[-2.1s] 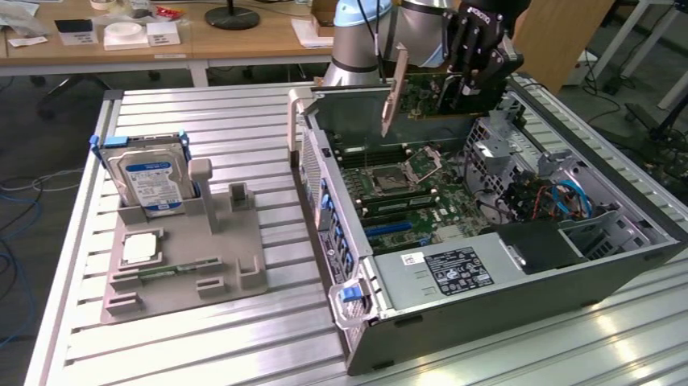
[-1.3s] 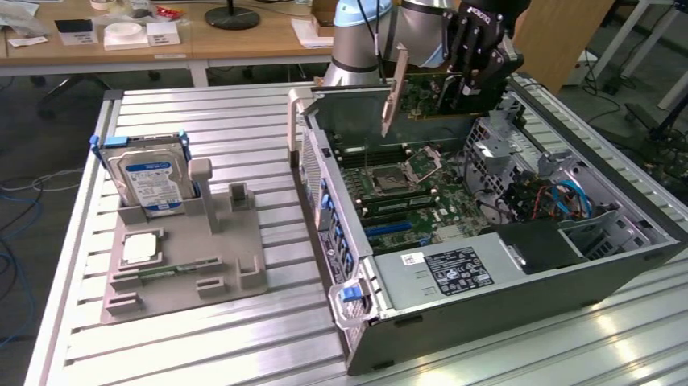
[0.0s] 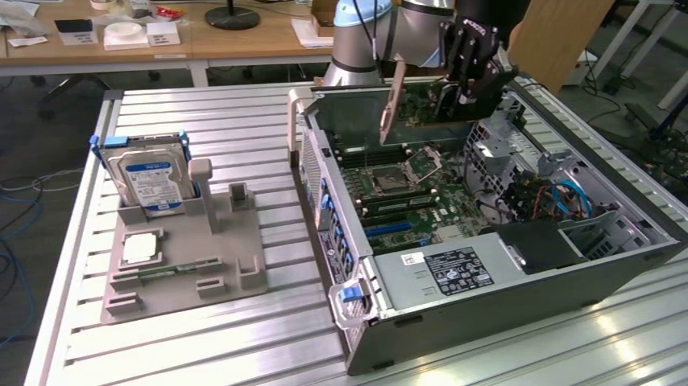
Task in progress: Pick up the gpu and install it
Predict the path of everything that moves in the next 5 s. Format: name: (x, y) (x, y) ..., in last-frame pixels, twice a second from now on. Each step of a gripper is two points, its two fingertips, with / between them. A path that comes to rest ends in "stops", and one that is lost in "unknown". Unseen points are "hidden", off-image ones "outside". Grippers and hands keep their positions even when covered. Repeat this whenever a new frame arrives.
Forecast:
graphics card: (443, 103) (442, 104) (441, 106) (440, 108) (440, 110) (439, 112) (437, 114) (436, 116) (434, 119) (433, 123) (431, 126)
gripper: (448, 108)/(454, 116) (447, 110)/(453, 118) (446, 112)/(453, 120) (445, 114)/(452, 122) (445, 116)/(451, 124) (444, 119)/(450, 127) (443, 121)/(449, 129) (442, 123)/(448, 131) (442, 124)/(448, 132) (439, 126)/(445, 134) (438, 131)/(444, 139)

